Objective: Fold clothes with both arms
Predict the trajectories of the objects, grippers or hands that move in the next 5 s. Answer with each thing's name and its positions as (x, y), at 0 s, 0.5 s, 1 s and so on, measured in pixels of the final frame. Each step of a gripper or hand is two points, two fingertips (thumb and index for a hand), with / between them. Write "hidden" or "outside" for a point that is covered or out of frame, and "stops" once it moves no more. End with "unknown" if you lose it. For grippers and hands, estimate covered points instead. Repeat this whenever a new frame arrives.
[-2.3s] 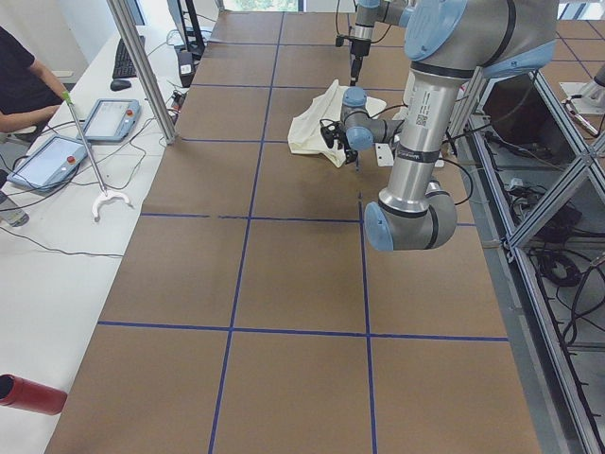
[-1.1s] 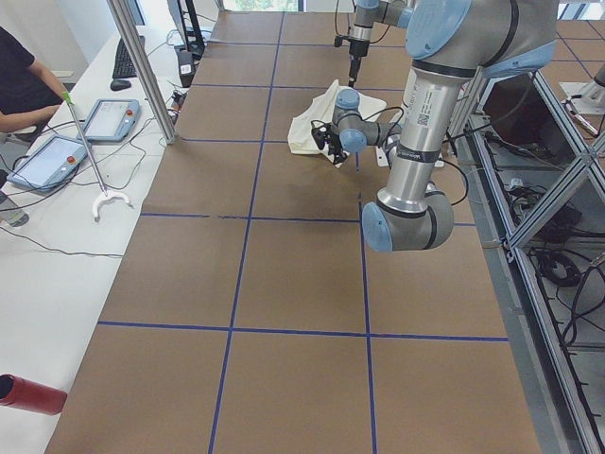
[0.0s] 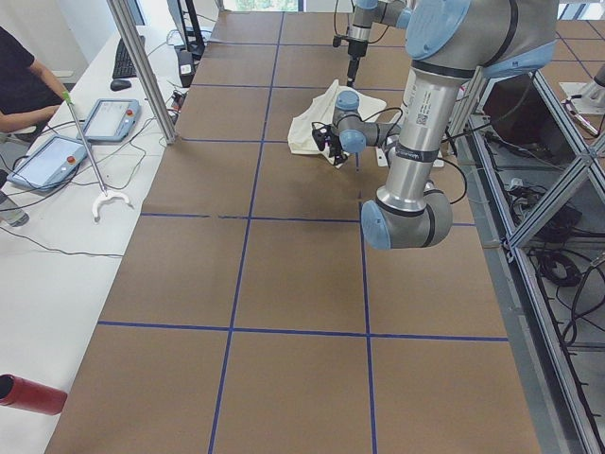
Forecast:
cream cloth garment: (330, 125) (329, 126) (329, 127) (316, 136) (300, 142) (285, 148) stops
robot's left gripper: (336, 165)/(331, 156) (334, 161)/(333, 160) (320, 160)/(320, 159) (275, 162)/(275, 162) (241, 156)/(241, 156) (224, 158)/(224, 157) (221, 163)/(220, 154) (240, 157)/(238, 138) (262, 145)/(261, 124) (266, 144)/(265, 124) (268, 145)/(266, 125)
robot's right gripper: (349, 88)/(352, 83) (348, 87)/(351, 82) (346, 86)/(349, 81) (340, 83)/(344, 79) (334, 83)/(339, 78) (332, 84)/(337, 79) (327, 94)/(332, 88) (323, 106)/(325, 97) (319, 121)/(318, 107) (319, 133)/(317, 118) (322, 133)/(319, 118)

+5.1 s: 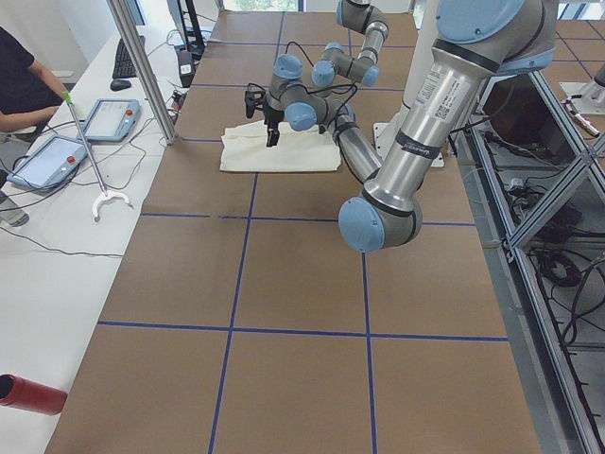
robot's right gripper: (322, 133)/(319, 117) (321, 131)/(318, 116) (319, 129)/(316, 113) (316, 126)/(313, 110) (312, 122)/(309, 105) (310, 114)/(306, 98) (295, 114)/(292, 99) (275, 126)/(273, 110) (270, 129)/(268, 114) (263, 120)/(261, 104) (258, 110)/(256, 94)

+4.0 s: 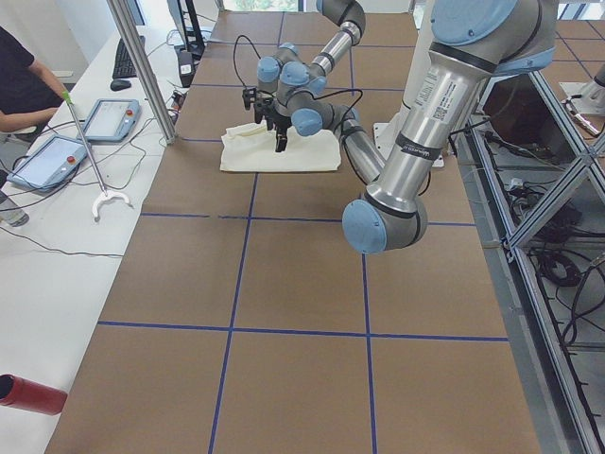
robot's left gripper: (278, 151)/(277, 131) (279, 151)/(278, 131) (279, 149)/(278, 129) (296, 147)/(290, 127) (328, 159)/(316, 142) (340, 171)/(328, 157) (341, 171)/(330, 158) (340, 171)/(330, 159) (336, 169)/(332, 164) (334, 167)/(334, 167) (337, 160)/(337, 159)
robot's right gripper: (270, 130)/(268, 114) (263, 120)/(261, 104) (258, 110)/(256, 94) (267, 101)/(265, 89) (288, 95)/(288, 85) (295, 99)/(296, 90) (296, 100)/(296, 91) (295, 100)/(296, 90) (294, 99)/(295, 90) (294, 99)/(295, 90) (297, 102)/(299, 93)

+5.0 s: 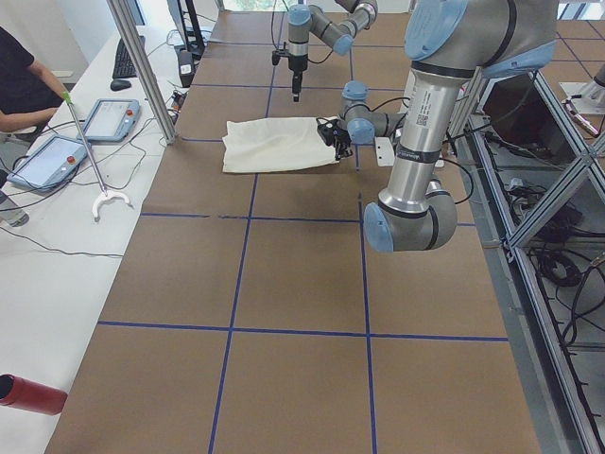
cream cloth garment: (282, 145) (283, 145) (284, 145) (284, 145) (285, 145) (285, 144) (287, 144) (288, 143) (291, 143) (296, 144) (301, 144)
robot's left gripper: (337, 160)/(337, 160) (341, 157)/(341, 157) (342, 157)/(342, 156) (343, 157)/(343, 156) (343, 156)/(343, 156) (343, 156)/(343, 156) (344, 156)/(343, 156) (344, 156)/(343, 156) (354, 147)/(354, 146) (374, 133)/(374, 132) (353, 132)/(353, 131)
robot's right gripper: (297, 102)/(299, 93) (311, 118)/(318, 109) (326, 128)/(335, 119) (334, 131)/(343, 121) (334, 131)/(343, 121) (332, 130)/(339, 123) (333, 129)/(336, 125) (334, 127)/(335, 126) (345, 119)/(346, 119) (364, 109)/(364, 109) (334, 103)/(335, 103)

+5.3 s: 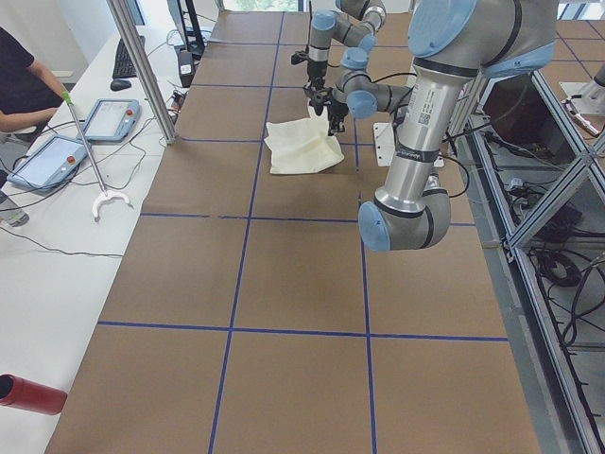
cream cloth garment: (303, 145) (297, 145) (291, 145) (287, 145) (286, 145) (285, 145) (285, 145) (285, 145) (288, 144) (292, 144) (296, 144)
robot's left gripper: (329, 135)/(328, 135) (295, 145)/(295, 145) (281, 153)/(280, 152) (269, 159)/(267, 149) (266, 163)/(266, 143) (287, 155)/(284, 132) (291, 158)/(288, 136) (303, 152)/(300, 130) (312, 151)/(309, 130) (329, 156)/(327, 135) (339, 146)/(336, 124)
robot's right gripper: (310, 107)/(311, 106) (285, 118)/(286, 118) (272, 124)/(273, 123) (256, 112)/(265, 107) (260, 113)/(272, 106) (263, 106)/(271, 97) (258, 87)/(266, 78) (257, 81)/(264, 72) stops

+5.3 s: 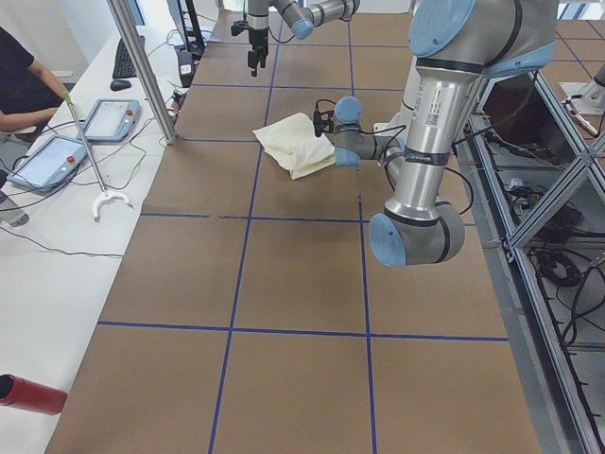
person's hand: (66, 93)/(68, 98) (66, 93)/(68, 98) (66, 93)/(68, 98) (50, 98)/(52, 105) (27, 106)/(29, 114) (4, 114)/(6, 123) stops
robot's left gripper: (338, 143)/(337, 121) (301, 155)/(303, 133) (243, 199)/(257, 180) (219, 269)/(244, 248) (247, 327)/(268, 299) (260, 339)/(274, 307) (259, 335)/(272, 302) stops
robot's right gripper: (255, 77)/(263, 69) (258, 64)/(264, 56) (273, 34)/(273, 24) (297, 9)/(295, 1) (308, 7)/outside (312, 9)/(311, 2) (313, 7)/(313, 0) (313, 6)/outside (312, 6)/outside (307, 4)/outside (306, 4)/outside

